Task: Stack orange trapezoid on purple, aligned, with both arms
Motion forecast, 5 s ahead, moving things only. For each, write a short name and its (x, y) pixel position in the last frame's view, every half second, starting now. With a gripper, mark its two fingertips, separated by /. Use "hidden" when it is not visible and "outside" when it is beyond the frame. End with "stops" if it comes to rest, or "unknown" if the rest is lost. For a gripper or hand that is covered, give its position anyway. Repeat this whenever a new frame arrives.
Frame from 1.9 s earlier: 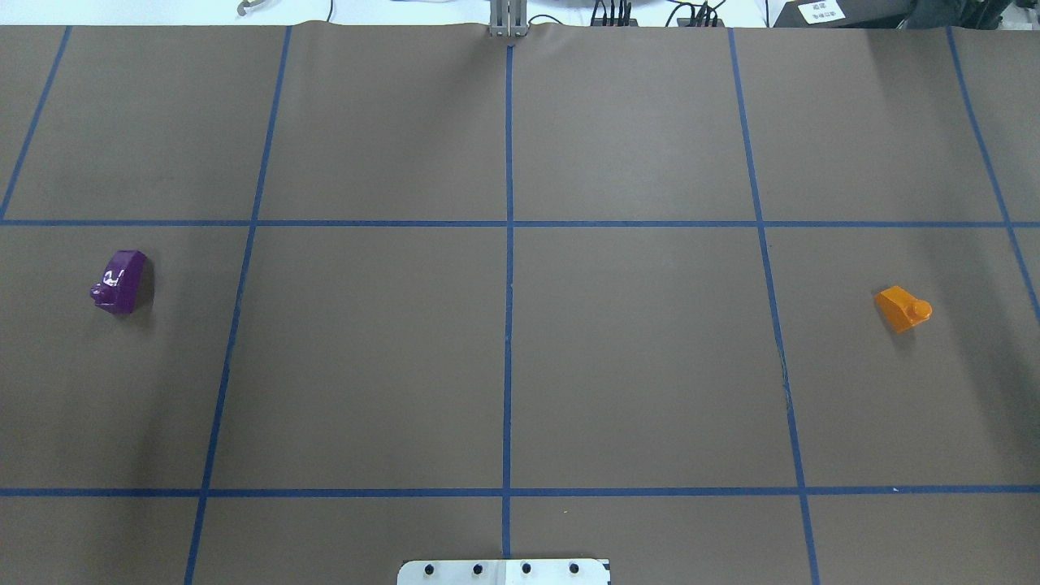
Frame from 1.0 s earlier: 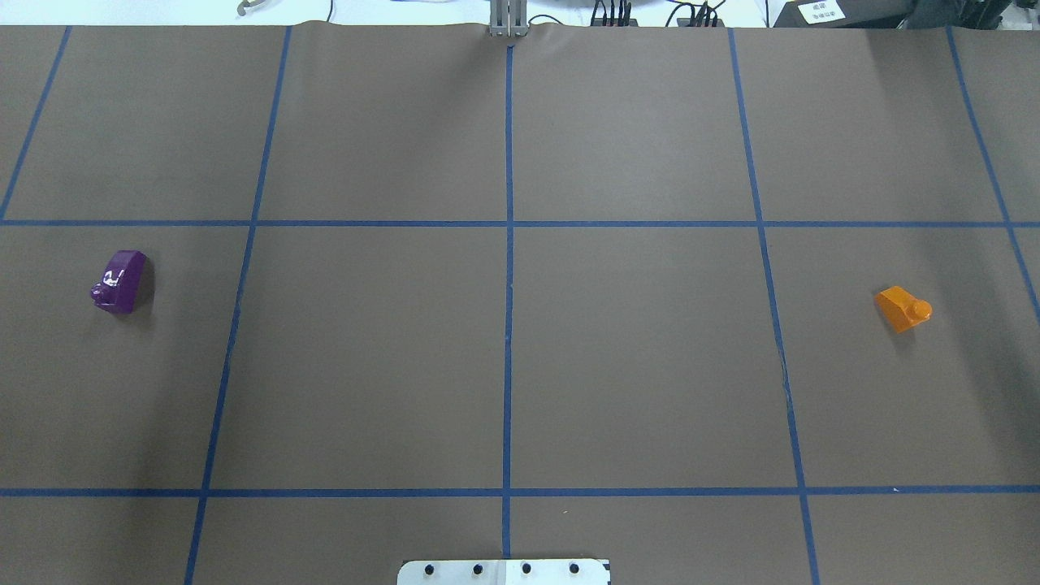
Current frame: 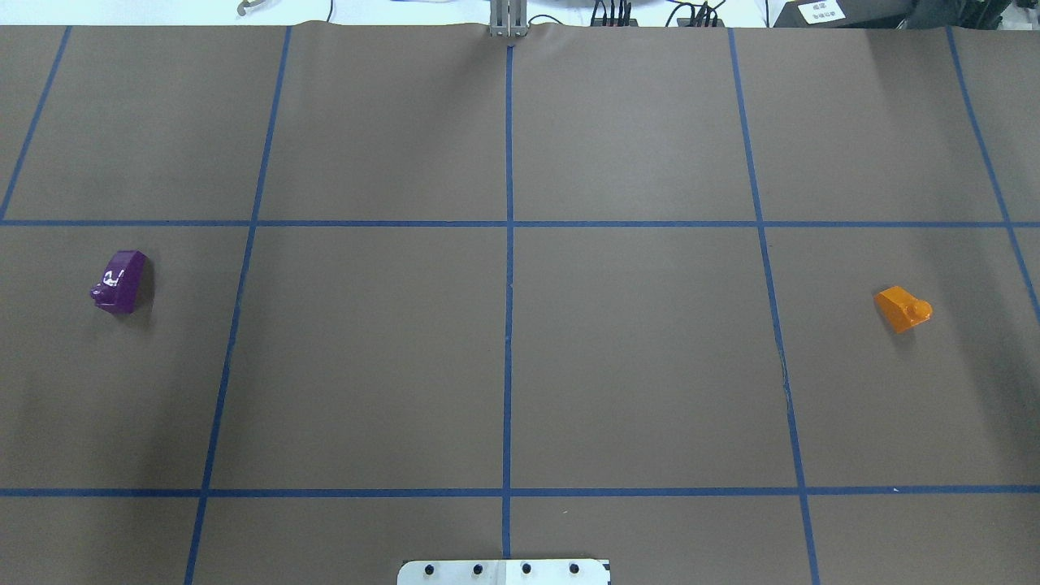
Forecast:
purple trapezoid block: (119, 281) (119, 281) (119, 281) (119, 281) (119, 281) (119, 281) (123, 281) (171, 251) (303, 257) (454, 276) (508, 271)
robot's left gripper: outside outside (36, 274)/(99, 268) (65, 287)/(127, 284) (74, 296)/(134, 295) (93, 300)/(128, 300) (106, 298)/(129, 298) (153, 262)/(176, 262) (292, 275)/(316, 274) (446, 295)/(469, 293) (499, 287)/(522, 286)

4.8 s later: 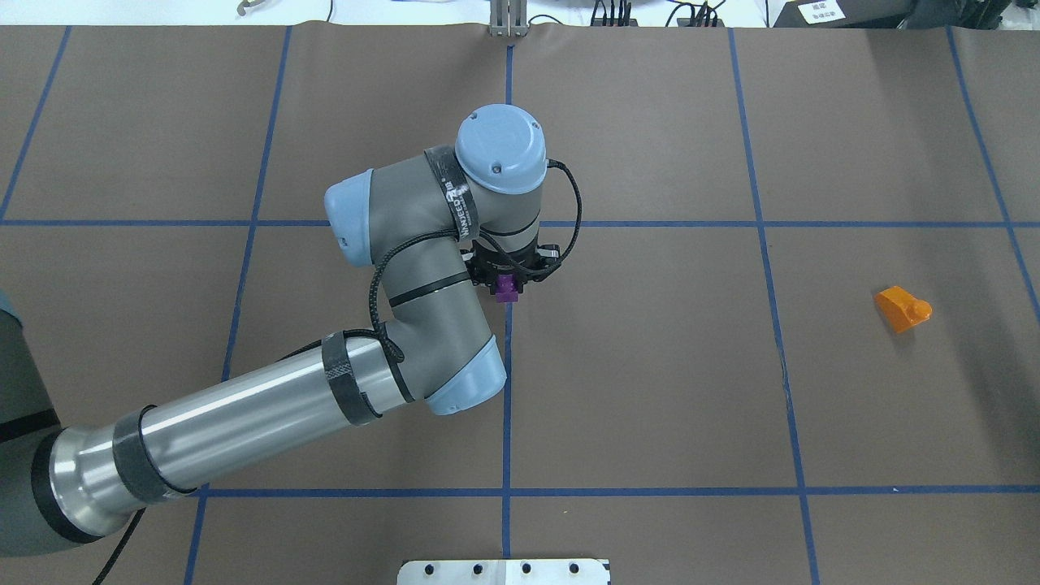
robot's left gripper: (492, 288)/(515, 287) (502, 286)/(524, 286) (502, 291)/(524, 292) (502, 296)/(524, 297) (501, 297)/(522, 298) (500, 297)/(522, 297) (495, 295)/(535, 296) (488, 278)/(549, 279) (443, 255)/(505, 255) (376, 255)/(439, 259) (373, 254)/(436, 258)
robot's right gripper: outside outside outside outside outside outside outside outside (992, 226)/outside (911, 268)/(967, 257) (891, 303)/(942, 287)

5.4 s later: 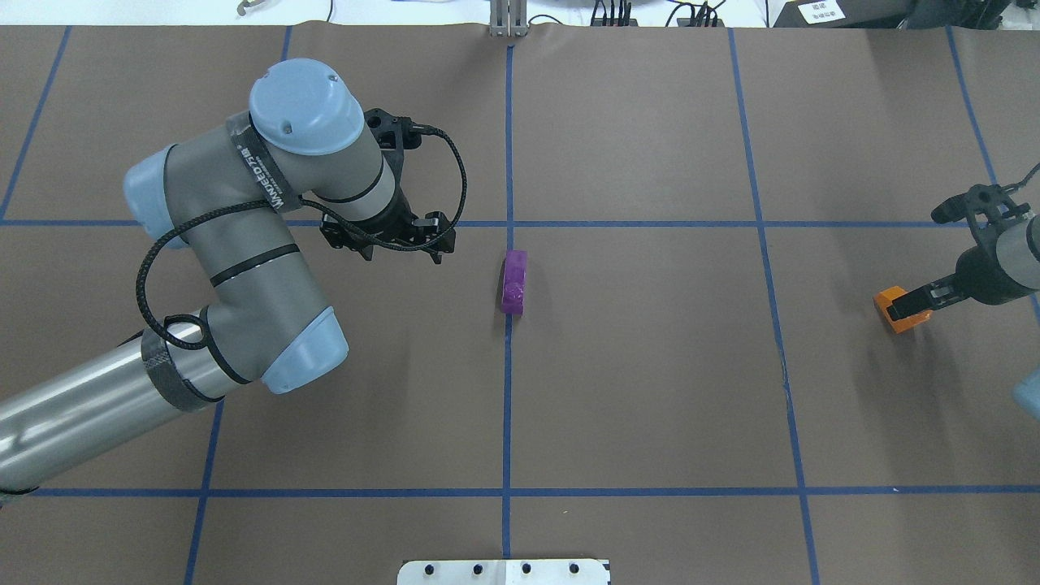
orange trapezoid block: (902, 309) (899, 308) (874, 289) (794, 241) (640, 226) (512, 241) (492, 255) (506, 271) (510, 277) stops
robot's left gripper: (373, 254)/(436, 258) (373, 254)/(436, 257) (354, 247)/(417, 251) (258, 265)/(321, 275) (190, 277)/(254, 290) stops
robot's right gripper: (888, 315)/(938, 298) (890, 326)/(926, 314) (885, 316)/(903, 310) (787, 255)/(807, 254) (614, 238)/(638, 242) (485, 250)/(509, 257) (480, 267)/(502, 274) (490, 282)/(513, 288) (497, 289)/(520, 292) (499, 294)/(523, 296) (500, 298)/(523, 300)

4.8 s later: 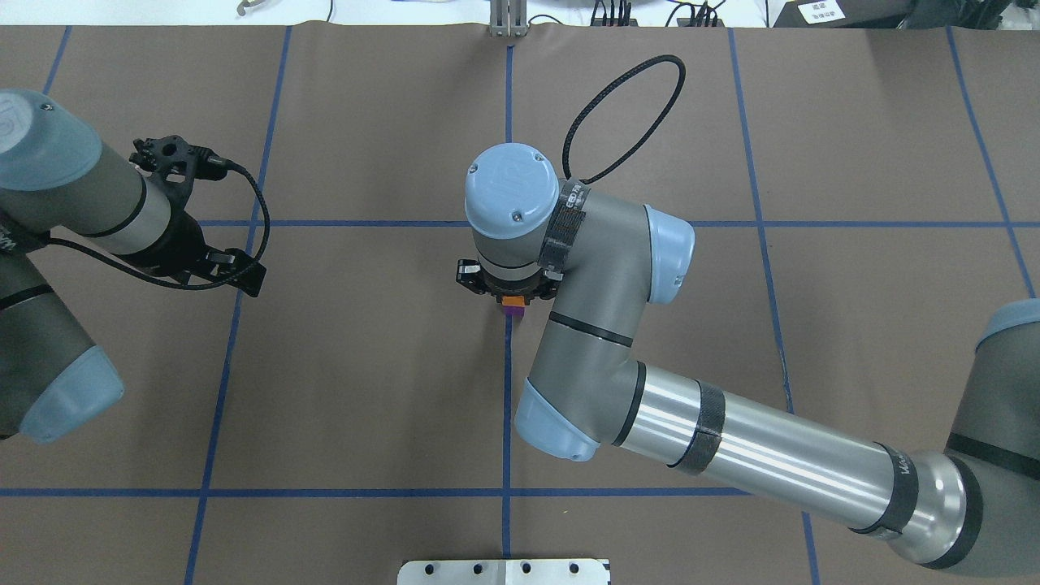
robot's left gripper: (191, 277)/(255, 290) (191, 278)/(255, 290) (192, 278)/(255, 290) (193, 278)/(257, 291) (194, 279)/(258, 291) (195, 278)/(259, 290) (195, 278)/(259, 290) (198, 278)/(262, 289) (194, 271)/(259, 282) (120, 246)/(186, 259) outside/(4, 223)
robot's right gripper: (500, 297)/(523, 299) (500, 300)/(523, 301) (501, 302)/(524, 303) (500, 302)/(523, 303) (500, 304)/(523, 304) (500, 305)/(523, 305) (499, 306)/(526, 306) (478, 303)/(538, 302) (499, 262)/(564, 265) (677, 218)/(743, 216) (892, 186)/(954, 177)

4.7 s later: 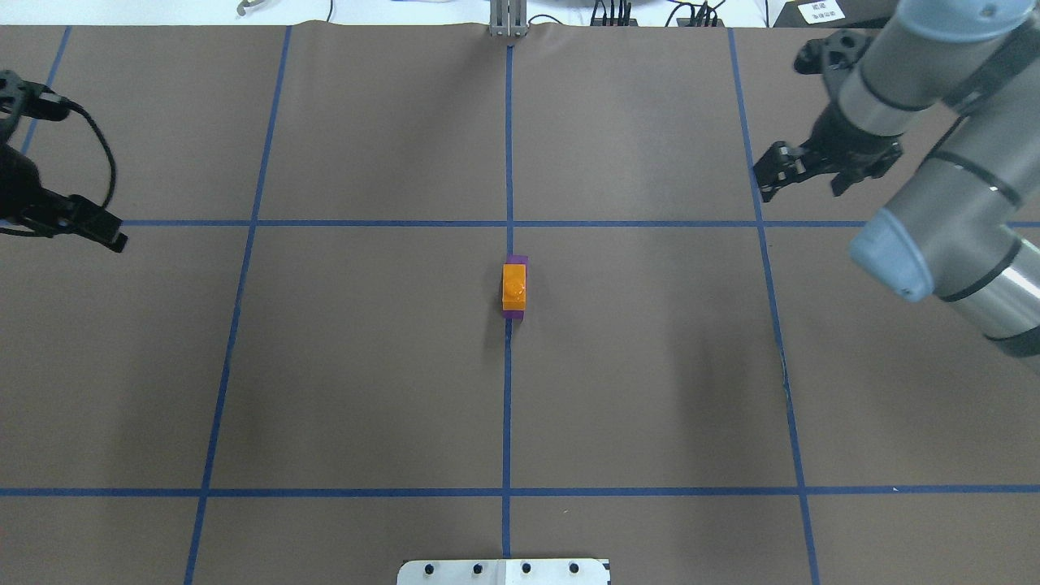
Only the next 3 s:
robot's left gripper: (60, 232)/(125, 246) outside outside outside outside outside outside
robot's right gripper: (756, 200)/(820, 195) (966, 191)/(1028, 179) outside outside stops

